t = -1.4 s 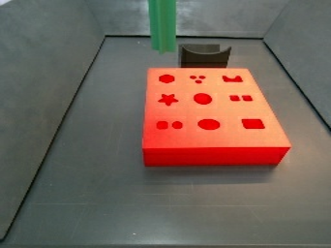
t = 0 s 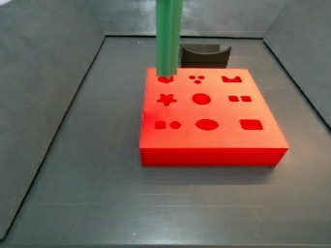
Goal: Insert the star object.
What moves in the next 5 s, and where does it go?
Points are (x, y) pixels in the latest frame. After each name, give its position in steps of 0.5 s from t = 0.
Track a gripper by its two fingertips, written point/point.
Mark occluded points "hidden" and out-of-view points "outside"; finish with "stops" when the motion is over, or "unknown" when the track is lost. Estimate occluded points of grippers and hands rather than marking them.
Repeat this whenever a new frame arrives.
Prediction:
green star-shaped peg: (169, 27) (169, 36) (171, 46) (170, 49) (171, 60) (168, 59) (164, 58) stops
gripper: outside (176, 3)/(155, 8) (179, 23)/(159, 29) (178, 26)/(158, 33) (179, 38)/(158, 44) (173, 39)/(150, 43) (175, 38)/(152, 43) (174, 38)/(151, 42) stops

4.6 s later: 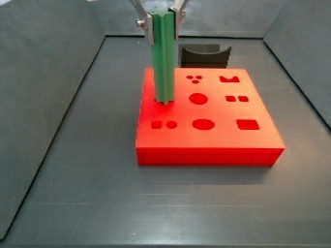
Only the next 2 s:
green star-shaped peg: (164, 59) (163, 58) (161, 61) (155, 75) (150, 86)
red block with shaped holes: (204, 115) (204, 115) (203, 115) (194, 116) (186, 118)
gripper: (172, 38)/(150, 43) (172, 38)/(150, 42) (170, 41)/(147, 44) (164, 61)/(143, 62) (159, 71)/(138, 73)

